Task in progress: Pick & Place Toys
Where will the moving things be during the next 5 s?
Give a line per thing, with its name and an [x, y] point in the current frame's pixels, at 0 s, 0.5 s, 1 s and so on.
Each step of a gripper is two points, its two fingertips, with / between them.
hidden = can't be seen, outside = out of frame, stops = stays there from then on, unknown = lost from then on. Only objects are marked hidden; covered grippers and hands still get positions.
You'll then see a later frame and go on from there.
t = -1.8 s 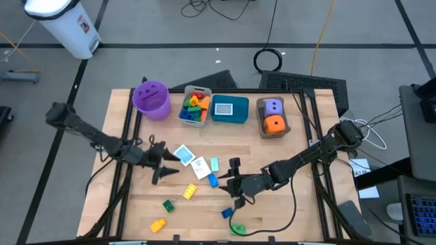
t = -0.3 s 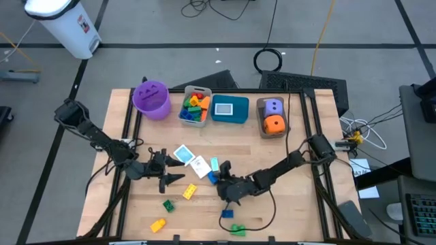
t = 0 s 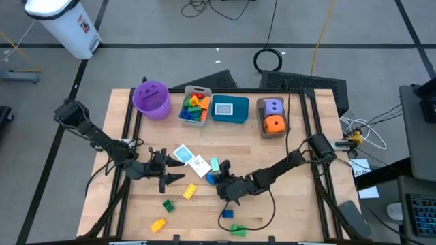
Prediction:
blue rounded toy block: [211, 179] [207, 178] [203, 178] [203, 175] [204, 172] [205, 169] [203, 138] [199, 108] [196, 94] [201, 94] [203, 95]
robot's left gripper: [185, 165]/[186, 176] [191, 157]/[191, 166] [204, 162]/[202, 174] [211, 166]/[208, 178] [210, 169]/[208, 177] [210, 170]/[208, 177] [211, 140]/[212, 146] [197, 99]/[201, 103] [194, 94]/[199, 96] [194, 90]/[200, 94] [188, 88]/[191, 95]
robot's right gripper: [212, 177]/[211, 176] [207, 177]/[207, 176] [204, 174]/[205, 174] [206, 171]/[206, 171] [206, 170]/[206, 170] [210, 168]/[211, 166] [220, 176]/[222, 170] stops

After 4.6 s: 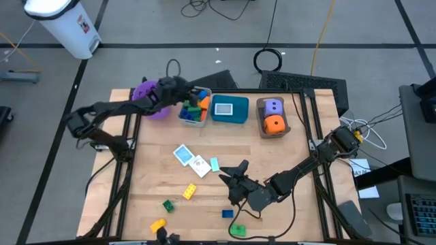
robot's left gripper: [194, 87]/[201, 91] [183, 90]/[185, 98] [173, 126]/[169, 136] [183, 143]/[181, 153] [184, 175]/[183, 186] [175, 207]/[171, 220] [176, 209]/[169, 218] [174, 203]/[167, 212] [173, 199]/[167, 207] [174, 199]/[168, 205] [174, 199]/[170, 204]

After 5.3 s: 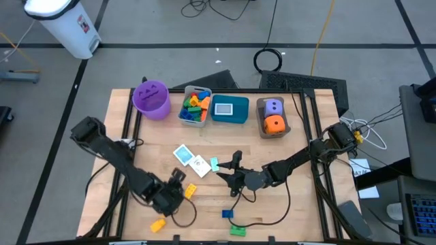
robot's left gripper: [181, 188]/[178, 193] [190, 134]/[189, 140] [191, 100]/[192, 106] [192, 92]/[195, 97] [191, 88]/[194, 96] [194, 81]/[198, 90] [204, 119]/[206, 127] [213, 150]/[214, 159] [211, 165]/[211, 175] [208, 184]/[205, 195] [209, 182]/[206, 193]
robot's right gripper: [216, 172]/[217, 165] [216, 172]/[217, 165] [216, 173]/[217, 165] [216, 173]/[217, 165] [217, 173]/[217, 165] [217, 173]/[218, 165] [217, 173]/[218, 165] [216, 173]/[218, 165] [217, 190]/[216, 181] [229, 213]/[226, 205] [229, 216]/[225, 204]

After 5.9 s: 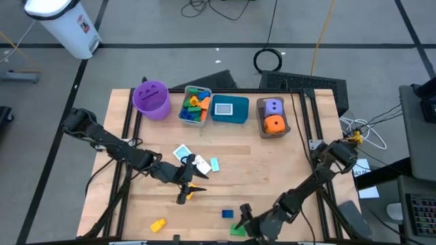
light green toy block: [238, 230] [238, 230] [237, 227] [239, 225] [236, 211] [234, 186] [232, 179] [232, 180] [232, 180] [232, 173] [231, 162]
robot's left gripper: [209, 179]/[207, 190] [209, 179]/[207, 190] [209, 179]/[207, 190] [209, 179]/[207, 190] [213, 172]/[212, 183] [222, 162]/[223, 169] [232, 173]/[230, 178] [239, 181]/[236, 187] [239, 181]/[236, 187] [239, 181]/[236, 185] [238, 164]/[234, 168]
robot's right gripper: [242, 244]/[235, 231] [240, 238]/[235, 225] [240, 228]/[237, 219] [238, 222]/[237, 220] [232, 205]/[232, 203] [234, 175]/[234, 174] [232, 170]/[232, 168] [232, 168]/[233, 166] [232, 168]/[232, 166] [235, 172]/[237, 165] [244, 182]/[247, 174]

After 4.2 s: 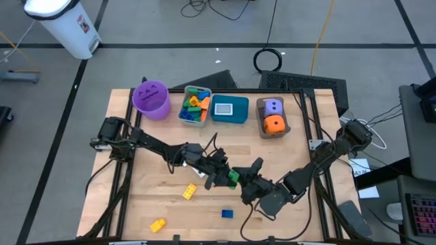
light green toy block: [232, 180] [231, 169] [223, 140] [205, 102] [196, 99] [198, 106] [200, 109] stops
robot's left gripper: [239, 182]/[236, 187] [239, 178]/[236, 182] [234, 145]/[231, 149] [203, 97]/[207, 100] [194, 102]/[199, 106] [197, 103]/[202, 107] [198, 98]/[206, 103] [201, 97]/[205, 104] [214, 140]/[214, 151] [221, 164]/[217, 176] [222, 165]/[218, 175]
robot's right gripper: [232, 169]/[233, 165] [238, 176]/[241, 167] [247, 187]/[249, 178] [245, 190]/[245, 181] [243, 189]/[243, 181] [243, 189]/[243, 181] [243, 191]/[243, 182] [242, 190]/[242, 181] [241, 189]/[241, 180] [237, 179]/[238, 171] [236, 165]/[238, 157]

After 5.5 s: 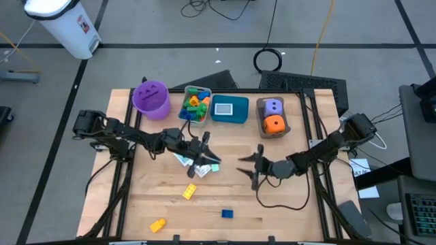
white card box: [200, 166] [200, 166] [200, 166] [200, 166] [200, 166] [200, 166] [200, 166] [200, 166] [201, 166] [204, 163] [207, 160]
robot's left gripper: [221, 161]/[220, 164] [207, 197]/[204, 200] [204, 176]/[204, 179] [191, 166]/[191, 169] [190, 162]/[190, 168] [204, 158]/[200, 172] [208, 156]/[205, 171] [204, 156]/[198, 170] [205, 162]/[198, 175] [208, 160]/[200, 172] [211, 155]/[205, 168]
robot's right gripper: [236, 166]/[238, 158] [240, 188]/[239, 179] [238, 182]/[237, 173] [237, 180]/[237, 171] [237, 180]/[237, 171] [237, 180]/[237, 171] [237, 180]/[237, 171] [237, 180]/[237, 171] [237, 180]/[237, 171] [237, 180]/[237, 172] [238, 184]/[237, 175]

